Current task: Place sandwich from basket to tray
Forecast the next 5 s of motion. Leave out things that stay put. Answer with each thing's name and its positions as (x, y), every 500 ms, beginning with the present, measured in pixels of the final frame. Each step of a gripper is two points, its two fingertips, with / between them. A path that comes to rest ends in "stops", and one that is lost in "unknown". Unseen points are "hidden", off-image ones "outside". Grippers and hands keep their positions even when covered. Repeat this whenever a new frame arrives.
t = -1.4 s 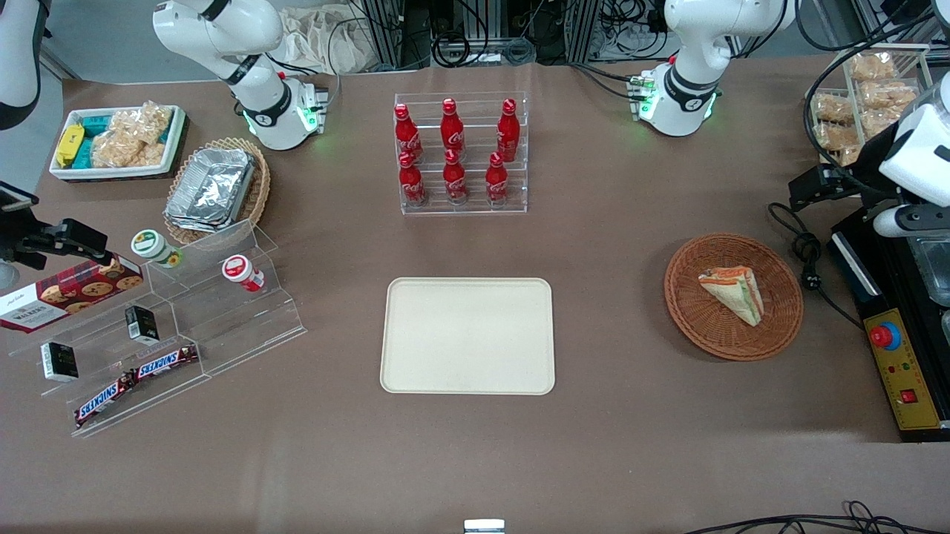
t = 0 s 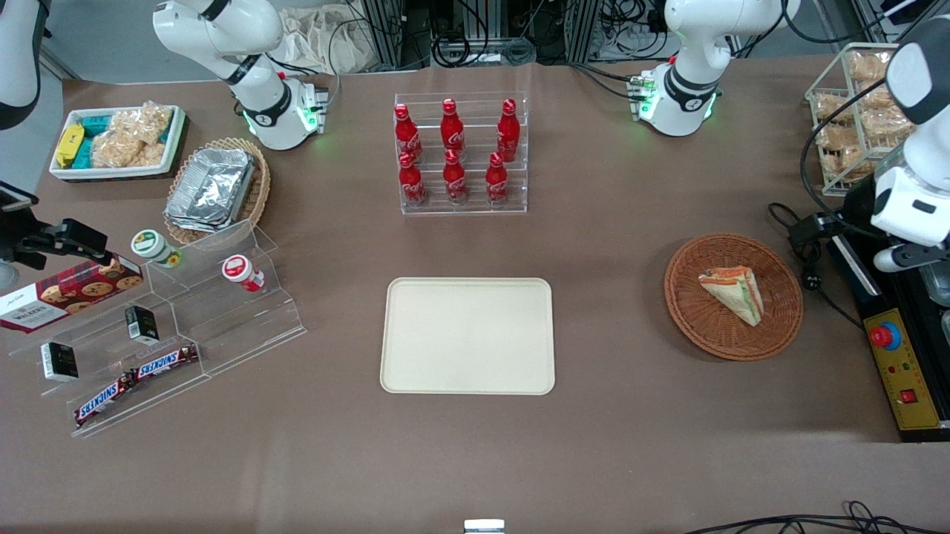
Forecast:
triangular sandwich: (735, 292) (735, 292) (735, 292) (735, 292) (739, 294) (747, 278) (666, 266) (589, 301) (551, 324) (532, 331) (531, 331)
gripper: (795, 253)/(846, 239) (768, 273)/(810, 256) (742, 295)/(776, 273) (730, 303)/(758, 281) (727, 305)/(744, 291) (751, 282)/(762, 276) (654, 265)/(664, 263) (571, 293)/(580, 294) (535, 326)/(544, 327) (521, 327)/(540, 331) (526, 336)/(569, 342)

